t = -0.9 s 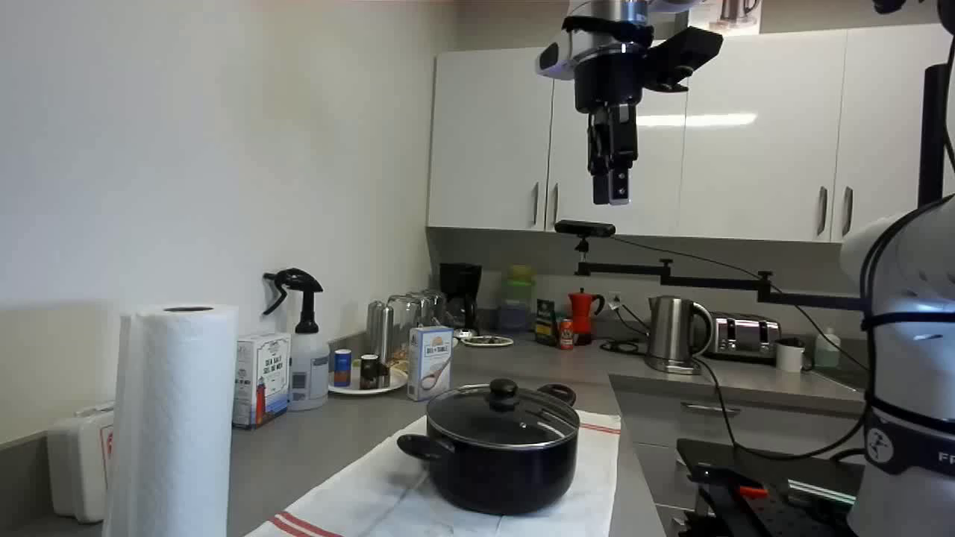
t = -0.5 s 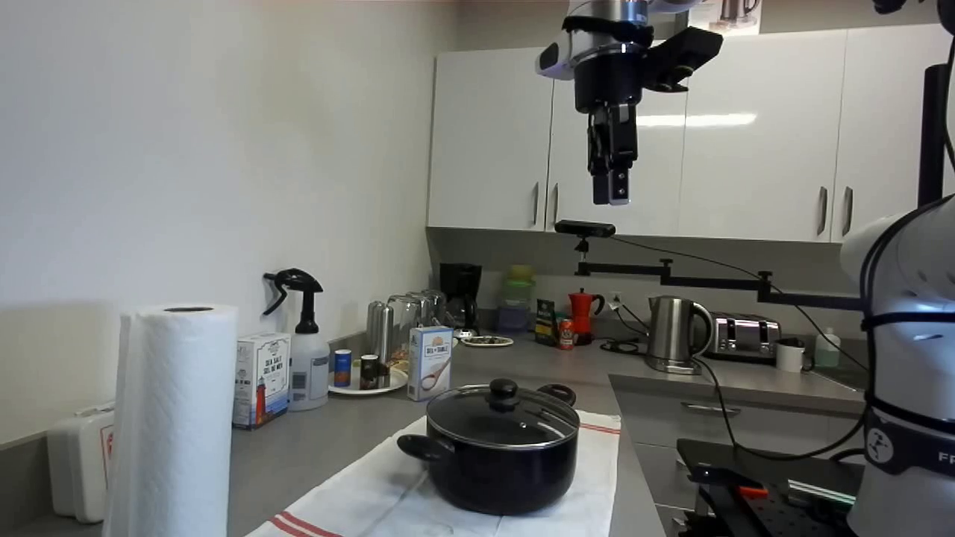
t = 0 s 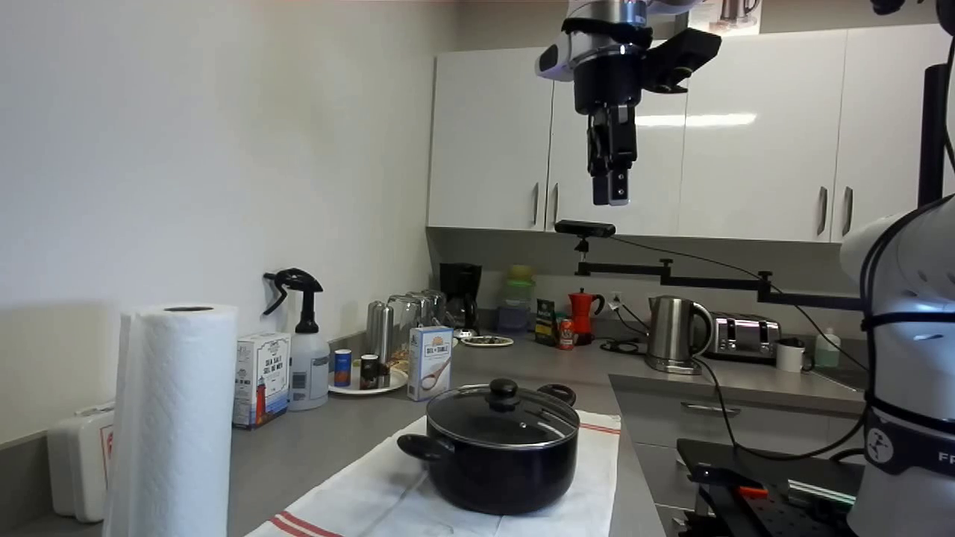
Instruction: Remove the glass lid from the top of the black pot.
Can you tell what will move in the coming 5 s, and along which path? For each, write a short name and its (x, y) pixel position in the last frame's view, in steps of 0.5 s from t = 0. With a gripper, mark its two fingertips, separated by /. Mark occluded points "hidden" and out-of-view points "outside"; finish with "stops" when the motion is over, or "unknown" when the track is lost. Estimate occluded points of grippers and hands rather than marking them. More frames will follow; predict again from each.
gripper: (600, 205)/(614, 207) (589, 225)/(598, 227) (565, 262)/(566, 264) (549, 301)/(544, 307) (531, 327)/(522, 334) (524, 349)/(514, 358) (520, 366)/(509, 377) (511, 376)/(499, 389) (507, 380)/(495, 393) (502, 388)/(494, 397) (499, 387)/(493, 395)

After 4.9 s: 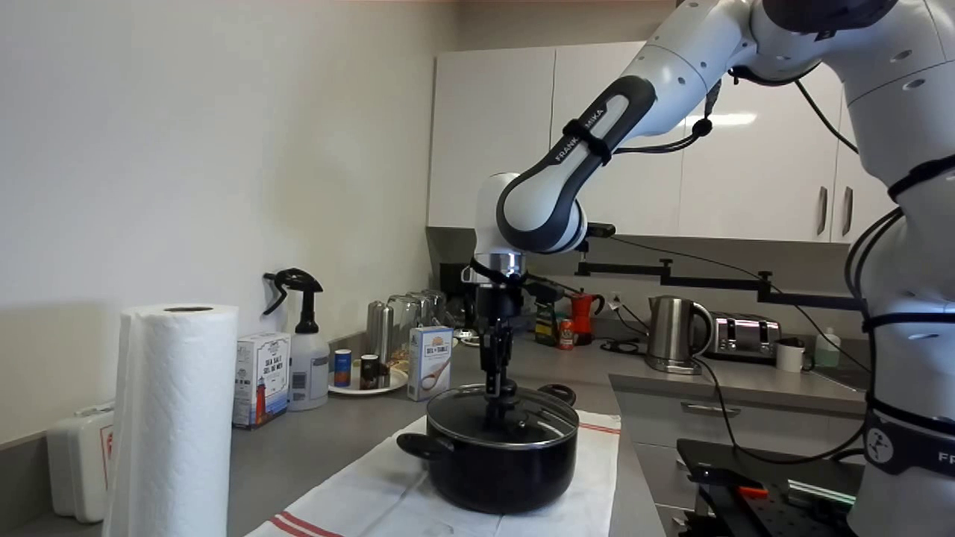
glass pot lid with black knob: (503, 415) (505, 404) (508, 394) (514, 409) (525, 445) (534, 487) (517, 506) (500, 525) (487, 536) (480, 536) (473, 536)
gripper: (499, 388)/(493, 395) (498, 380)/(492, 387) (500, 357)/(495, 363) (508, 377)/(508, 386) (507, 400)/(514, 414) (515, 442)/(532, 463) (517, 479)/(536, 504) (490, 505)/(507, 533) outside outside outside

